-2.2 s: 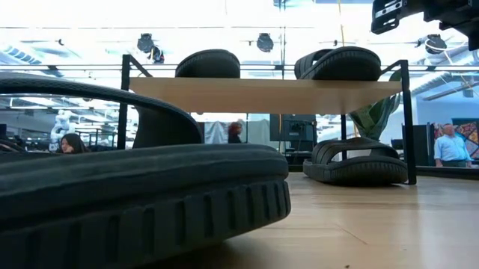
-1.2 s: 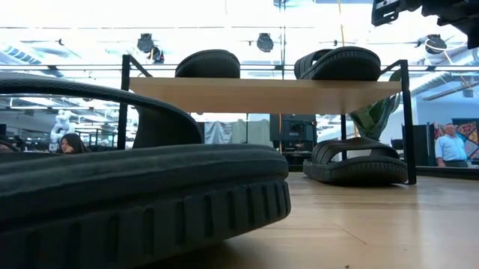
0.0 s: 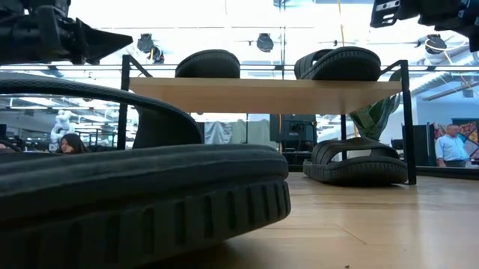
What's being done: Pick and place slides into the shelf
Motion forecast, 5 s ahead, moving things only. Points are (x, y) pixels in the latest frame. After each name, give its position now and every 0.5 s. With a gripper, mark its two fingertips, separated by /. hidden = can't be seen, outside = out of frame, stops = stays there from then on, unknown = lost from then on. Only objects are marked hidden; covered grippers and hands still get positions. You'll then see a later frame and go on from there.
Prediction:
black slide sandal: (123, 178) (123, 178) (123, 178) (123, 178) (123, 178) (123, 178) (123, 178) (123, 178) (153, 130) (182, 82) (219, 50)
robot's right gripper: outside outside outside outside outside outside outside (128, 82)/(140, 47) (123, 112)/(140, 79) (127, 89)/(128, 88) outside

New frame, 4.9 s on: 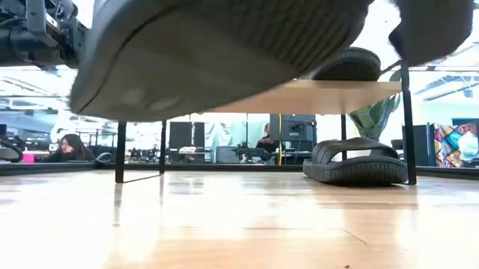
black slide sandal: (206, 43) (274, 79) (273, 106) (245, 126) (240, 156) (239, 163) stops
robot's left gripper: (132, 45)/(131, 44) (132, 45)/(131, 44) (132, 45)/(131, 44) (132, 45)/(131, 44) (132, 45)/(131, 44) (132, 45)/(131, 44) (132, 50)/(131, 49) (126, 47)/(125, 46) (102, 33)/(100, 32) (121, 4)/(118, 2) (185, 38)/(185, 38)
robot's right gripper: (228, 7)/(228, 6) (297, 28)/(297, 28) (284, 77)/(284, 77) (262, 107)/(262, 107) (255, 140)/(258, 137) (243, 146)/(252, 136) (268, 72)/(267, 69) outside outside outside outside

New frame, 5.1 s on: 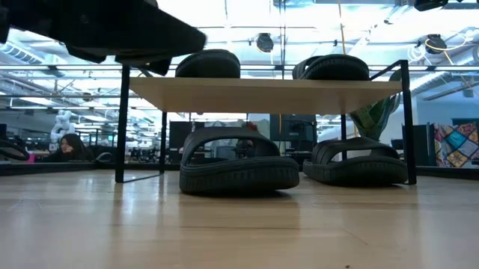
black slide sandal: (239, 164) (239, 164) (232, 163) (225, 162) stops
robot's left gripper: (201, 37)/(201, 37) (269, 128)/(269, 128) (244, 172)/(244, 172) (220, 185)/(220, 185) (210, 187)/(210, 187) (210, 187)/(210, 187) (211, 187)/(211, 187) (222, 7)/(222, 7) outside outside outside
robot's right gripper: outside outside outside outside outside outside outside outside outside outside (404, 10)/(404, 10)

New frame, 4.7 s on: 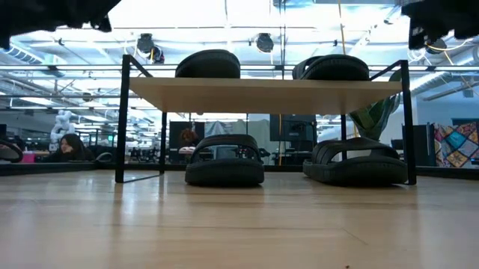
robot's left gripper: outside (112, 0)/(112, 0) (128, 29)/(128, 29) (128, 44)/(128, 44) (117, 42)/(117, 42) (112, 47)/(112, 47) (111, 47)/(111, 47) (104, 41)/(104, 41) (93, 50)/(93, 50) stops
robot's right gripper: (406, 3)/(406, 3) (413, 7)/(413, 7) (396, 19)/(396, 19) (405, 13)/(405, 13) (396, 32)/(396, 32) (399, 28)/(399, 28) (399, 32)/(399, 32) (399, 30)/(399, 30) (407, 31)/(407, 31) (408, 41)/(408, 41) (407, 37)/(407, 37)

